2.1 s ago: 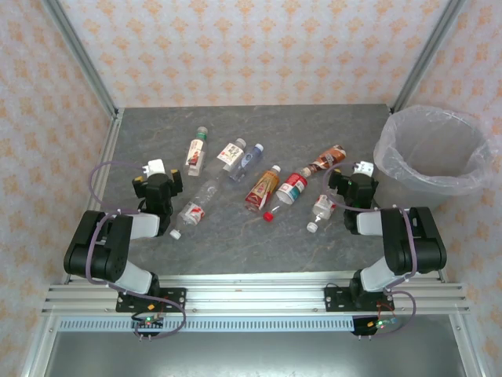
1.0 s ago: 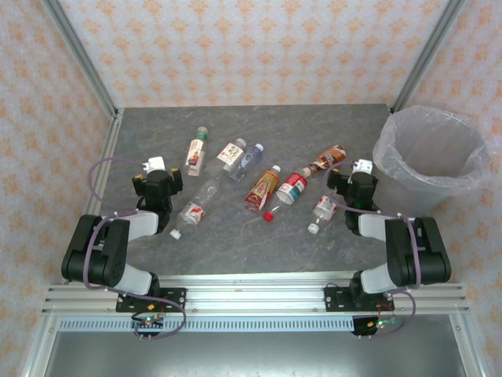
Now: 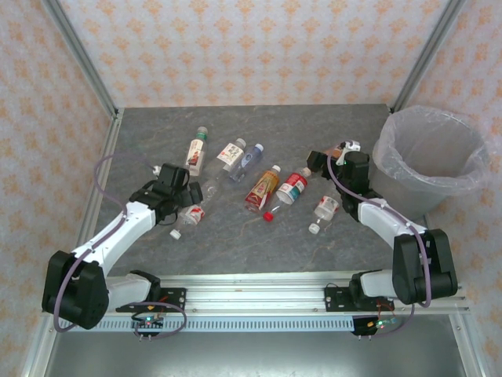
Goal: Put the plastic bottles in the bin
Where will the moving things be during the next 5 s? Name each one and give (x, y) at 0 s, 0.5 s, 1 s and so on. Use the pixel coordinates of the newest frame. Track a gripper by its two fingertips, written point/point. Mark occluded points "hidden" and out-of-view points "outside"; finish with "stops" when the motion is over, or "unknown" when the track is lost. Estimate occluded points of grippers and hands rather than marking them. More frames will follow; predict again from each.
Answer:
clear bottle with red and white label: (196, 207) (202, 206) (201, 205) (202, 203) (220, 198) (239, 192) (258, 187) (262, 184) (272, 175) (304, 143) (362, 114)
robot's left gripper: (166, 199)/(193, 191) (184, 219)/(211, 217) (189, 219)/(214, 220) (195, 216)/(213, 216) (213, 212)/(231, 216) (235, 200)/(251, 206) (245, 193)/(261, 200) (248, 190)/(266, 197) (242, 185)/(266, 196) (204, 177)/(233, 177) (194, 185)/(223, 180)
robot's right gripper: (314, 154)/(337, 160) (312, 155)/(335, 161) (312, 158)/(335, 166) (307, 156)/(327, 167) (305, 152)/(320, 168) (270, 155)/(283, 167) (258, 161)/(270, 172) (263, 162)/(271, 169) (271, 158)/(281, 163) (298, 126)/(311, 130) (364, 89)/(383, 93)

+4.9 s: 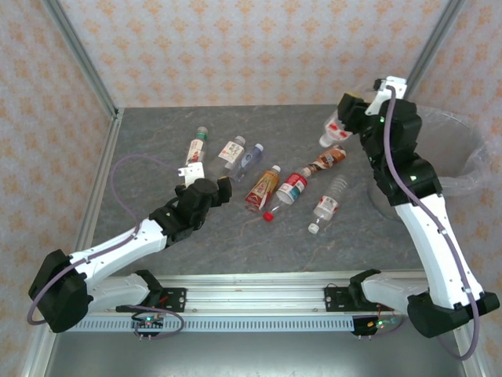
clear bottle with red and white label: (349, 115) (413, 111) hidden hidden hidden hidden hidden hidden (411, 171) stops
robot's left gripper: (194, 183)/(223, 179) (196, 188)/(224, 183) (194, 190)/(222, 184) (191, 193)/(220, 186) (198, 196)/(225, 191) (202, 196)/(229, 190) (185, 186)/(212, 178) (170, 176)/(197, 168) (168, 169)/(194, 161) (174, 161)/(200, 156) (184, 163)/(204, 163)
robot's right gripper: (349, 95)/(366, 99) (427, 81)/(448, 89) (451, 120)/(469, 129) (431, 146)/(450, 154) (415, 144)/(445, 156) (411, 132)/(444, 150) (380, 118)/(411, 133) (327, 124)/(354, 132) (292, 141)/(319, 145) (290, 142)/(318, 145) (294, 140)/(322, 144)

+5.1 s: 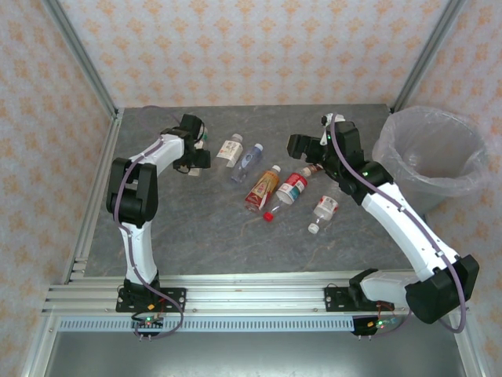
tea bottle with green neck band: (197, 152) (197, 152) (195, 150) (208, 146) (243, 150) (262, 158) (267, 163) (270, 163) (284, 160) (311, 148) (339, 137)
robot's left gripper: (184, 165)/(204, 164) (186, 165)/(201, 165) (183, 165)/(198, 165) (195, 164)/(210, 164) (230, 168)/(243, 172) (249, 173)/(260, 179) (253, 175)/(263, 181) (253, 176)/(264, 183) (242, 168)/(264, 183) (205, 160)/(234, 165) (186, 164)/(214, 159)
robot's right gripper: (294, 140)/(323, 144) (295, 140)/(324, 144) (295, 144)/(323, 149) (290, 143)/(315, 152) (274, 145)/(295, 155) (266, 132)/(279, 142) (270, 134)/(276, 138) (272, 135)/(278, 139) (285, 135)/(293, 138) (301, 133)/(311, 136) (334, 113)/(346, 115)

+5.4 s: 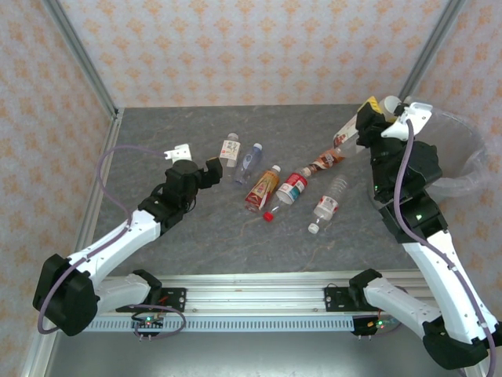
tea bottle with green neck band: (361, 128) (420, 123) hidden (434, 152) hidden hidden hidden (422, 174) stops
robot's left gripper: (186, 166)/(214, 160) (186, 169)/(213, 163) (183, 168)/(211, 162) (183, 169)/(211, 163) (183, 171)/(211, 165) (185, 173)/(212, 168) (185, 173)/(213, 167) (192, 176)/(218, 168) stops
robot's right gripper: (373, 99)/(388, 102) (443, 90)/(458, 98) (442, 105)/(457, 111) (433, 127)/(446, 129) (424, 138)/(443, 141) (419, 140)/(447, 146) (410, 125)/(445, 138) (355, 117)/(386, 126) (310, 147)/(341, 151) (314, 179)/(341, 188) (316, 190)/(342, 201)

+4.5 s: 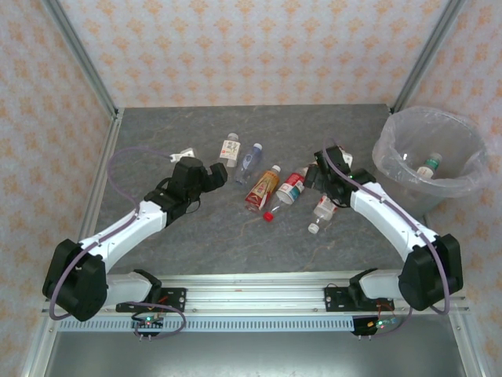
ribbed clear bottle with white cap: (328, 204) (328, 204) (328, 204) (328, 205) (327, 205) (321, 199) (316, 194) (315, 172) (315, 146) (345, 126) (377, 111)
robot's left gripper: (195, 178)/(220, 169) (193, 175)/(219, 168) (189, 174)/(216, 168) (185, 177)/(211, 169) (182, 176)/(208, 168) (180, 178)/(207, 170) (181, 179)/(207, 170) (185, 180)/(210, 170) (184, 181)/(209, 170) (191, 180)/(216, 171) (206, 179)/(232, 176)
robot's right gripper: (314, 179)/(341, 188) (316, 190)/(342, 201) (317, 201)/(340, 212) (320, 203)/(339, 212) (323, 202)/(338, 211) (322, 199)/(337, 207) (310, 191)/(325, 197) (300, 175)/(315, 179) (302, 145)/(316, 149) (324, 117)/(341, 122) (361, 101)/(379, 110)

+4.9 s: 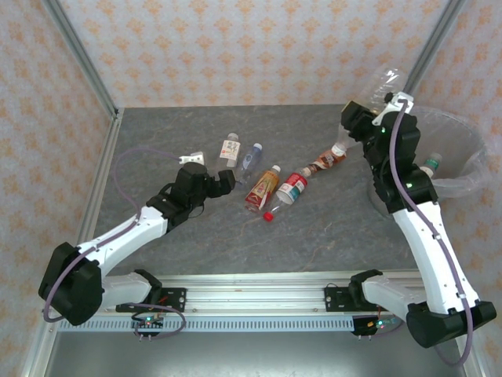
ribbed clear bottle with white cap: (369, 110) (409, 113) (450, 117) (442, 130) (432, 141) hidden hidden hidden hidden (408, 163) (408, 163)
robot's left gripper: (203, 179)/(229, 174) (208, 178)/(234, 176) (206, 177)/(233, 175) (204, 177)/(231, 174) (204, 177)/(231, 174) (203, 177)/(230, 174) (201, 181)/(229, 177) (196, 182)/(223, 174) (197, 180)/(223, 172) (205, 181)/(231, 173) (209, 166)/(235, 163)
robot's right gripper: (353, 104)/(371, 112) (399, 97)/(417, 109) (442, 107)/(458, 123) (433, 121)/(448, 135) (418, 125)/(433, 138) (407, 128)/(428, 146) (396, 125)/(420, 144) (374, 118)/(396, 137) (333, 120)/(357, 133) (316, 135)/(341, 143) (318, 139)/(343, 147)

